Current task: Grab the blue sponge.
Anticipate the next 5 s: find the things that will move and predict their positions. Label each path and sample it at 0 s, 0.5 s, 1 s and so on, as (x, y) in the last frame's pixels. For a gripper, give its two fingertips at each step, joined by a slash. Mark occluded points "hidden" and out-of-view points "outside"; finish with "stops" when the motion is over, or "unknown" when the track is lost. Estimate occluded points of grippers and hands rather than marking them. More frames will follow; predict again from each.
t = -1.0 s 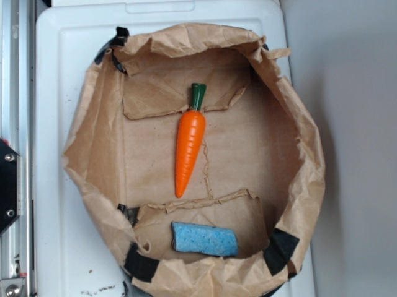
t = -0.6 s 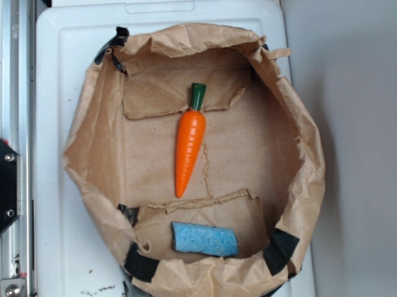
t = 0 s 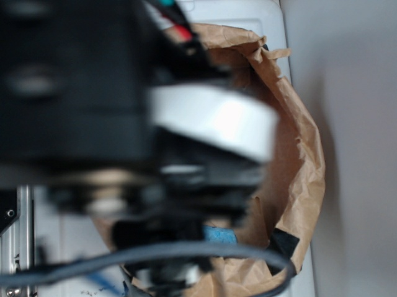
blue sponge: (205, 239) (205, 239) (205, 239) (205, 239) (205, 239) (205, 239) (205, 240) (205, 241) (205, 241) (212, 239) (218, 233)
black robot gripper: (171, 282)/(171, 207) (206, 243)/(207, 173) (195, 224)/(197, 158) (190, 213)/(193, 152) (188, 247)/(194, 176) (200, 256)/(203, 195) (203, 254)/(206, 205) (200, 254)/(203, 211) (200, 254)/(202, 214) (203, 257)/(204, 207) (206, 247)/(207, 189)

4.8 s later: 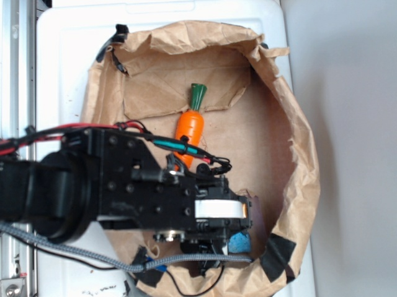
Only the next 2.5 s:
blue sponge: (217, 238) (218, 226) (219, 218) (219, 218) (219, 218) (213, 212)
black robot gripper: (205, 259)/(206, 201) (209, 230)/(208, 172) (209, 222)/(206, 161) (207, 243)/(203, 179) (220, 250)/(216, 196) (217, 239)/(213, 196)

